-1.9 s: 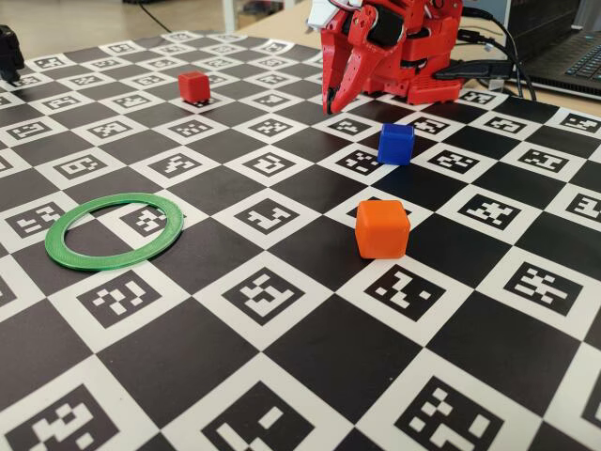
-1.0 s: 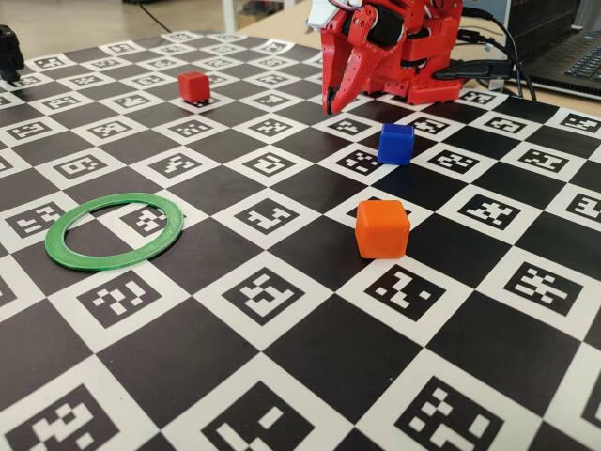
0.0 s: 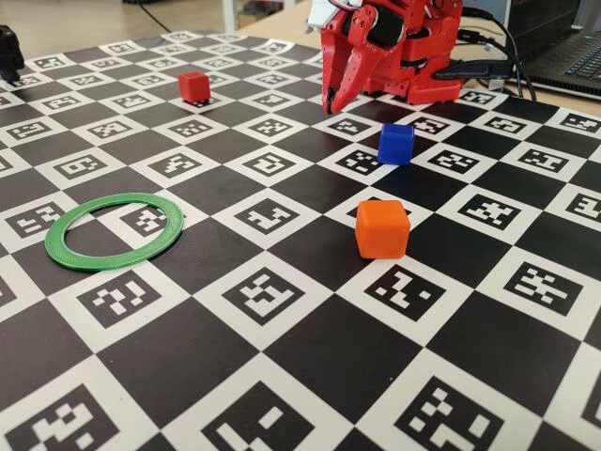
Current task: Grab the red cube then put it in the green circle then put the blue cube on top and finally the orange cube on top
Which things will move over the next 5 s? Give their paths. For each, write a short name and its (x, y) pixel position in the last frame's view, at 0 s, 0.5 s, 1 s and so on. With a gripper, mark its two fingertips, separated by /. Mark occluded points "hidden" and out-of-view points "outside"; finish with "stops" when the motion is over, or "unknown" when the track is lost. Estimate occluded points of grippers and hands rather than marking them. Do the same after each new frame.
red robot gripper: (334, 112)/(327, 112) (334, 112)/(327, 112) (334, 112)/(327, 112) (334, 112)/(327, 112) (332, 105)/(326, 106) (294, 9)/(286, 5) outside outside outside (169, 65)/(222, 59) (165, 82)/(217, 75)

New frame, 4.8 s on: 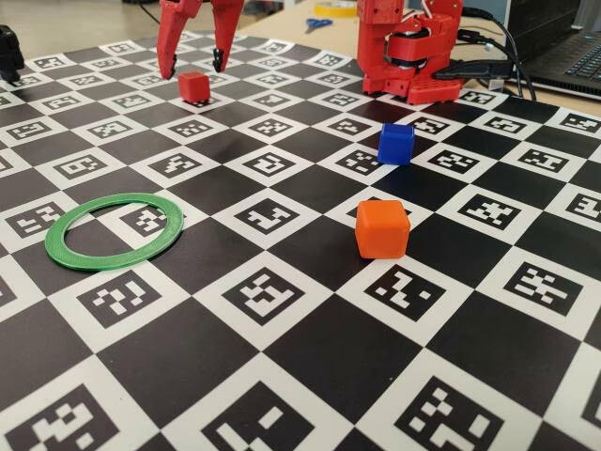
red cube: (194, 87) (194, 87) (195, 86) (199, 76) (205, 65) (214, 48) (224, 31) (192, 96) (154, 165) (128, 189) (133, 198)
red robot gripper: (167, 78)/(219, 71) (163, 88)/(215, 81) (162, 95)/(213, 87) (175, 87)/(215, 79) (187, 77)/(219, 68) (194, 63)/(229, 54) (201, 50)/(239, 39) (165, 115)/(208, 101) (125, 184)/(172, 167) (97, 208)/(149, 191) (103, 216)/(153, 199)

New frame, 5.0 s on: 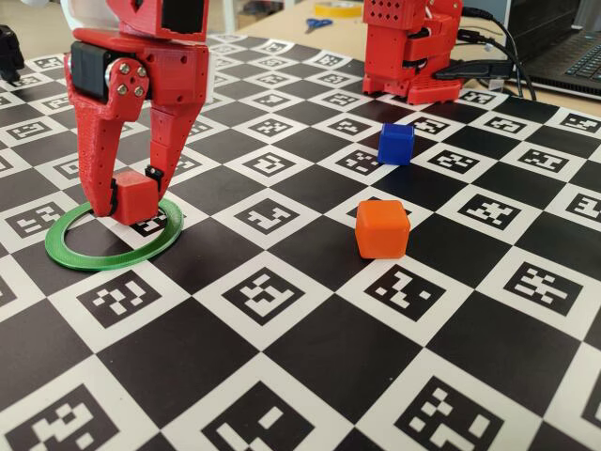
red cube: (133, 198) (129, 201) (125, 204) stops
red robot gripper: (103, 216)/(153, 199) (90, 216)/(153, 200) (76, 216)/(153, 201) (79, 205)/(164, 192) (146, 151)/(221, 142) (212, 96)/(278, 92) (282, 62)/(333, 59) (365, 110)/(380, 93) (405, 128)/(407, 107) (411, 140)/(410, 118) (405, 155)/(404, 132)

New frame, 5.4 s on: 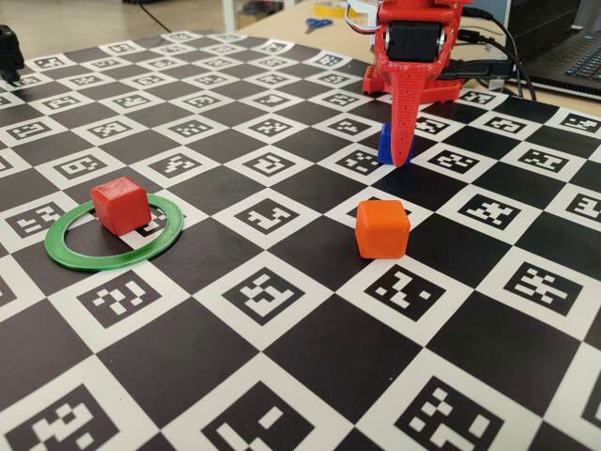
blue cube: (396, 144) (396, 144) (397, 141) (402, 134) (400, 109) (356, 103) (272, 114) (189, 132) (148, 148) (130, 154) (130, 163)
red robot gripper: (398, 166)/(399, 144) (398, 167)/(399, 146) (398, 161)/(399, 146) (402, 156)/(403, 140) (400, 131)/(401, 114) (351, 127)/(361, 109) (255, 136)/(285, 116) (160, 151)/(207, 134) (116, 165)/(171, 154) (97, 170)/(155, 162) (96, 178)/(156, 170)

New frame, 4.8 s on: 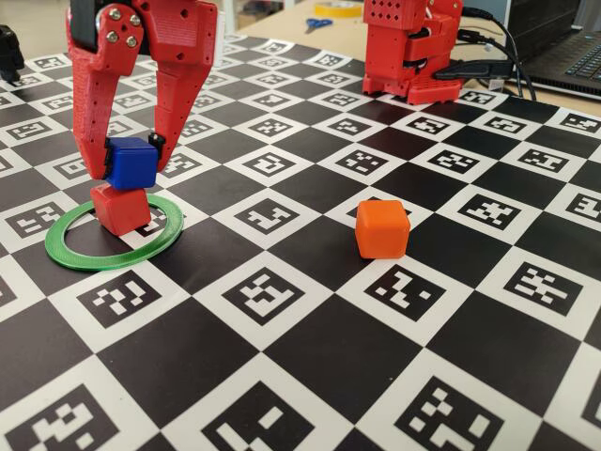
blue cube: (131, 163) (127, 163) (121, 164) (116, 166) stops
red robot gripper: (99, 179)/(157, 170) (93, 177)/(154, 170) (51, 171)/(152, 169) (36, 169)/(148, 170) (49, 167)/(156, 168) (168, 122)/(235, 126) (312, 66)/(332, 74) (405, 64)/(392, 68) (419, 143)/(397, 130) (433, 222)/(403, 192) (406, 237)/(386, 205)

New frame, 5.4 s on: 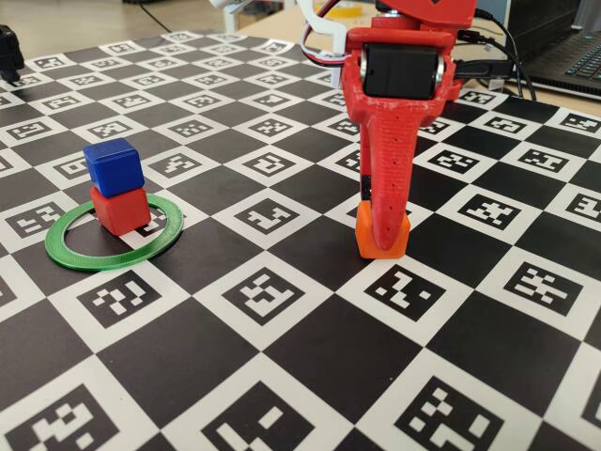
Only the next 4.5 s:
orange cube: (382, 229) (382, 229) (381, 226) (382, 218) (386, 200) (275, 101) (181, 76) (142, 97) (126, 109) (115, 116)
red robot gripper: (385, 250)/(372, 216) (390, 259)/(375, 227) (388, 259)/(377, 232) (387, 249)/(379, 225) (389, 231)/(382, 208) (258, 126)/(287, 107) (151, 96)/(202, 87) (109, 115)/(167, 109) (92, 126)/(151, 122) (80, 133)/(140, 130)

